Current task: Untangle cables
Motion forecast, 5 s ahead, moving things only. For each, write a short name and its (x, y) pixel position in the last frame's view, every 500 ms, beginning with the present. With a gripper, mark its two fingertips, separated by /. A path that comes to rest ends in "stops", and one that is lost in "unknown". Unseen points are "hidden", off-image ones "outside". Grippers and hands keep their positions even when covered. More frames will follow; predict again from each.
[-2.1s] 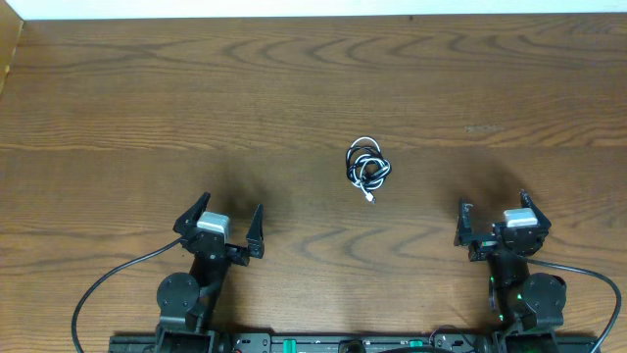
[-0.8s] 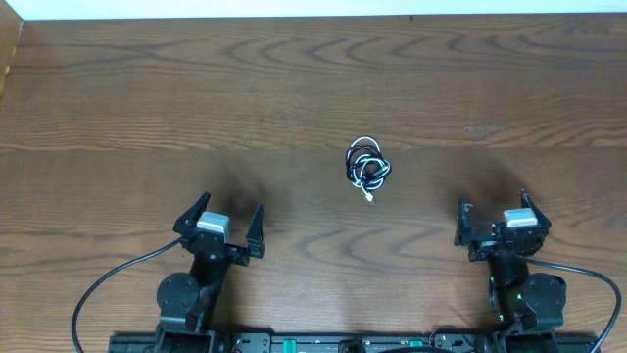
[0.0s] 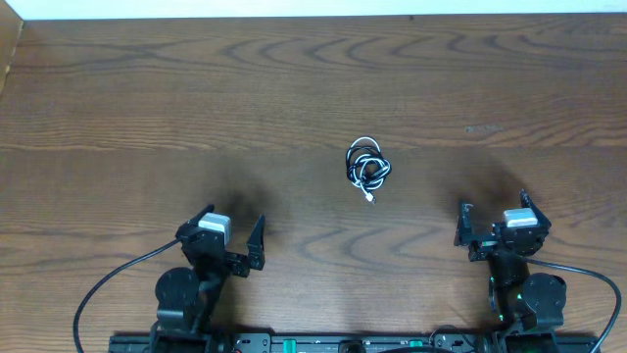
robot's left gripper: (213, 208)/(261, 220) (210, 222)/(258, 229) (221, 230)/(266, 228) (221, 221)/(266, 218) (224, 218)/(269, 215) (225, 181)/(273, 180) (267, 150)/(311, 166) (254, 92)/(305, 103) (270, 113)/(317, 119) (322, 151)/(353, 157) (351, 177)/(363, 181)
robot's right gripper: (461, 199)/(517, 193) (461, 199)/(517, 193) (461, 199)/(517, 193) (460, 198)/(512, 195) (449, 206)/(498, 205) (452, 194)/(503, 193) (446, 186)/(497, 180) stops

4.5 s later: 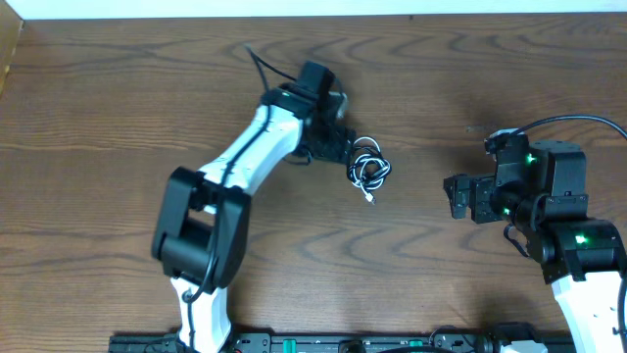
white cable: (368, 169) (371, 177) (373, 185) (381, 186) (389, 186) (395, 186) (393, 183) (392, 181) (387, 185) (379, 197) (377, 198)
black cable: (367, 167) (369, 175) (371, 183) (380, 184) (389, 184) (395, 184) (390, 182) (385, 180) (379, 182) (373, 191) (373, 193)
robot's left gripper: (322, 151)/(353, 157) (351, 177)/(363, 181) (356, 187)/(358, 188) (371, 194)/(373, 195) (391, 200)/(393, 201) (400, 180)/(401, 180) (361, 174)/(378, 179) (369, 185)/(387, 172) (369, 193)/(383, 181) (354, 200)/(356, 199) (345, 197)/(360, 199)
robot's right gripper: (446, 182)/(497, 175) (446, 182)/(497, 176) (442, 184)/(492, 179) (408, 190)/(443, 191) (408, 189)/(430, 192) (407, 205)/(432, 210) (409, 203)/(443, 209) stops

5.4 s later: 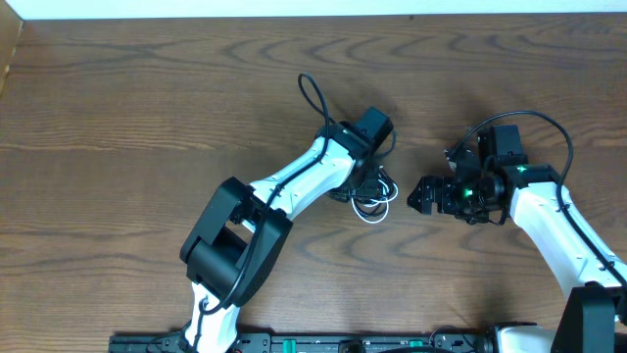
white cable: (375, 198) (370, 201) (384, 216) (390, 220) (381, 220) (385, 222) (390, 216) (378, 217) (369, 221) (386, 226) (361, 219)
black cable: (372, 194) (369, 196) (384, 209) (390, 211) (382, 214) (388, 216) (389, 208) (379, 208) (372, 212) (389, 217) (361, 212)
robot's left gripper: (349, 192)/(363, 193) (351, 194)/(353, 194) (376, 197)/(378, 198) (382, 204)/(384, 204) (377, 205)/(379, 205) (387, 205)/(388, 205) (395, 208)/(397, 209) (371, 201)/(373, 201) (379, 206)/(381, 206) (386, 211)/(388, 211) (344, 197)/(373, 206)
robot's right gripper: (410, 201)/(448, 209) (411, 200)/(451, 207) (385, 201)/(406, 194) (406, 202)/(406, 202) (412, 205)/(442, 207) (390, 213)/(402, 209) (408, 211)/(408, 211) (432, 218)/(438, 219) (378, 211)/(389, 207) (437, 232)/(437, 232) (447, 231)/(466, 236)

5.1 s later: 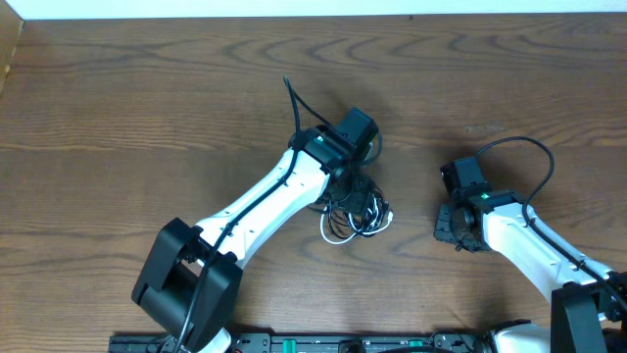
white cable: (358, 218) (354, 218) (356, 219) (372, 225) (392, 236) (404, 237) (405, 227) (401, 219) (383, 221) stops
black cable: (358, 212) (355, 212) (356, 212) (374, 216) (393, 226) (405, 228) (410, 218) (403, 207) (386, 210) stops
robot's left gripper: (337, 199)/(367, 208) (326, 199)/(357, 208) (332, 206)/(351, 210) (356, 214)/(358, 214) (383, 223)/(385, 223) (376, 236)/(377, 237) (331, 213)/(332, 213) (314, 179)/(315, 179) (365, 212)/(370, 213) (373, 221)/(387, 222) (380, 226)/(381, 226)
robot's right gripper: (447, 231)/(466, 236) (441, 227)/(462, 233) (387, 201)/(406, 199) (391, 207)/(407, 206) (407, 221)/(413, 221) (435, 227)/(435, 227) (462, 231)/(462, 231) (436, 215)/(436, 215) (405, 211)/(405, 211) stops

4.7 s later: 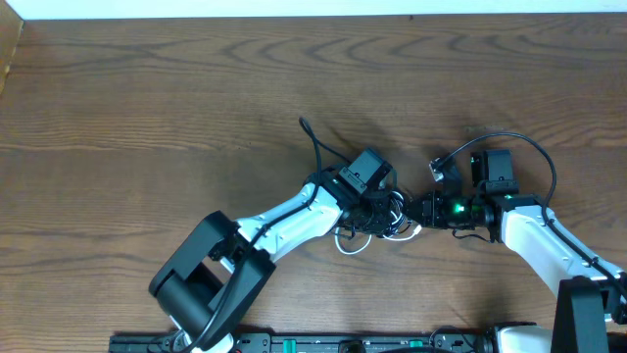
white cable: (381, 222) (381, 225) (382, 228) (382, 231) (382, 231) (382, 231) (381, 235) (379, 242) (379, 246) (379, 237) (386, 230)
black cable: (385, 211) (387, 215) (390, 219) (392, 223) (392, 224) (391, 225) (390, 228) (389, 233) (393, 237) (391, 231) (394, 228)
robot's left gripper: (375, 224)/(389, 226) (371, 229)/(373, 229) (360, 212)/(361, 213) (358, 215)/(366, 218) (364, 223)/(372, 226) (375, 234)/(386, 238) (372, 230)/(386, 234) (381, 240)/(383, 240) (382, 241)/(384, 242) (374, 233)/(375, 234) (387, 222)/(389, 223)
robot's right gripper: (405, 211)/(405, 211) (421, 227)/(421, 227) (445, 231)/(445, 231) (414, 212)/(414, 212) (408, 212)/(410, 212) (408, 212)/(410, 212) (408, 212)/(410, 212) (411, 214)/(411, 215) (420, 221)/(437, 228) (389, 203)/(407, 208) (404, 222)/(404, 222)

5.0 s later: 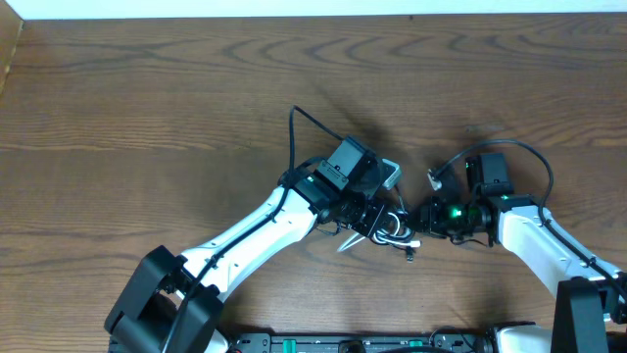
white cable: (386, 230) (389, 223) (389, 216) (378, 207) (375, 202) (383, 210) (381, 203) (369, 192) (361, 197) (363, 202) (373, 201)
black cable: (394, 228) (394, 217) (392, 206) (379, 199) (377, 205) (381, 216) (369, 213) (355, 206) (353, 204) (355, 207) (366, 208)
robot's left gripper: (387, 222)/(389, 223) (368, 200)/(389, 210) (344, 215)/(369, 224) (343, 202)/(367, 211) (339, 233)/(341, 233) (325, 230)/(327, 230) (249, 175)/(250, 175) (254, 179)/(275, 173) (326, 196)/(346, 197) (361, 207)/(365, 207) (349, 193)/(351, 193)
robot's right gripper: (404, 222)/(404, 222) (420, 219)/(420, 219) (407, 211)/(407, 211) (392, 203)/(392, 203) (397, 194)/(397, 194) (418, 218)/(418, 218) (418, 219)/(418, 219) (399, 198)/(399, 198) (378, 190)/(378, 190) (378, 191)/(378, 191) (408, 221)/(408, 221)

